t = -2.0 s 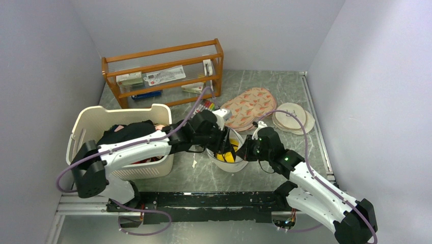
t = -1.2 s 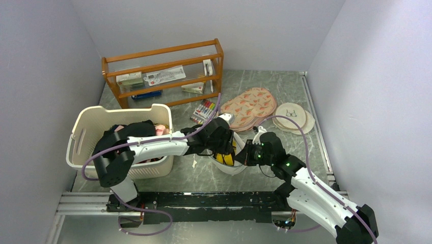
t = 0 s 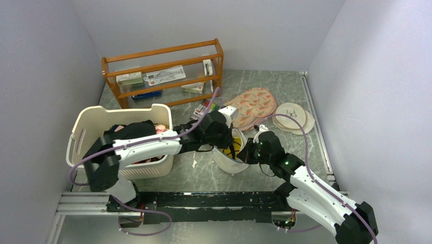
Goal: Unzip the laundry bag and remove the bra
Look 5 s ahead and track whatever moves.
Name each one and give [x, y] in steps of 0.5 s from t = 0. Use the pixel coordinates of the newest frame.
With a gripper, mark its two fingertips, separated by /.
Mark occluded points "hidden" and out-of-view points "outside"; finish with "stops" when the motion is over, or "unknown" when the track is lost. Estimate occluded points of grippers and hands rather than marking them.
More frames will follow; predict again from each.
yellow bra with black straps: [230, 147] [227, 143] [225, 127] [183, 88] [134, 119] [139, 138] [131, 138] [131, 139] [128, 142] stops
robot's left gripper: [233, 142]/[233, 142] [232, 131]/[232, 131] [212, 95]/[212, 95] [161, 44]/[161, 44] [140, 79]/[140, 79] [141, 105]/[141, 105] [129, 130]/[129, 130] [121, 137]/[129, 130] [124, 115]/[140, 105] [171, 110]/[182, 110] [207, 137]/[222, 139]
robot's right gripper: [237, 155]/[238, 155] [239, 155]/[240, 155] [241, 155]/[241, 155] [241, 155]/[242, 155] [241, 154]/[242, 154] [241, 153]/[242, 153] [241, 152]/[242, 152] [243, 146]/[244, 146] [244, 147]/[245, 147] [248, 144]/[249, 144] [255, 145]/[255, 145]

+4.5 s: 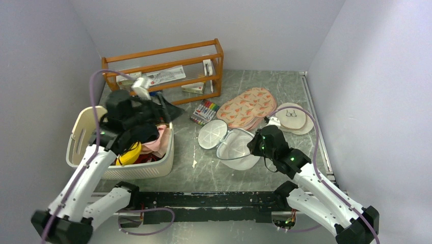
white mesh laundry bag: [230, 145] [233, 145] [236, 145] [238, 145] [237, 147] [237, 148] [234, 147] [223, 142] [213, 138] [215, 142] [217, 144]
robot's left gripper: [172, 110]/[184, 111] [207, 137]/[222, 139] [199, 133]/[208, 132] [207, 131]/[214, 132] [205, 133]/[214, 134] [202, 131]/[212, 133] [205, 133]/[210, 134] [201, 126]/[201, 126] [189, 113]/[189, 113] [209, 129]/[209, 129] [224, 146]/[224, 146]
robot's right gripper: [248, 144]/[249, 144] [255, 145]/[255, 145] [255, 144]/[255, 144] [253, 144]/[254, 144] [253, 145]/[253, 145] [251, 145]/[252, 145] [251, 145]/[252, 145] [246, 148]/[247, 148] [225, 146]/[226, 146] [227, 132]/[234, 132] [273, 112]/[293, 117]

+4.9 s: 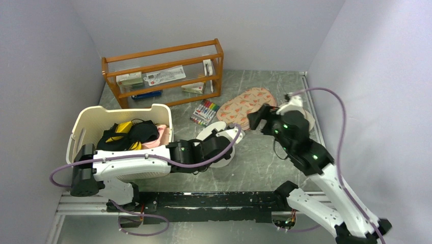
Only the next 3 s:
robot's left gripper: [217, 138]/[217, 138] [229, 157]/[229, 157] [222, 160]/[223, 160] [219, 132]/[232, 144] [146, 74]/[164, 75] [69, 77]/[98, 75] [36, 83]/[70, 81]
robot's right gripper: [249, 114]/[266, 117] [291, 117]/[310, 123] [292, 120]/[311, 126] [287, 119]/[308, 125] [269, 115]/[292, 118] [267, 92]/[293, 92] [308, 81]/[337, 82]

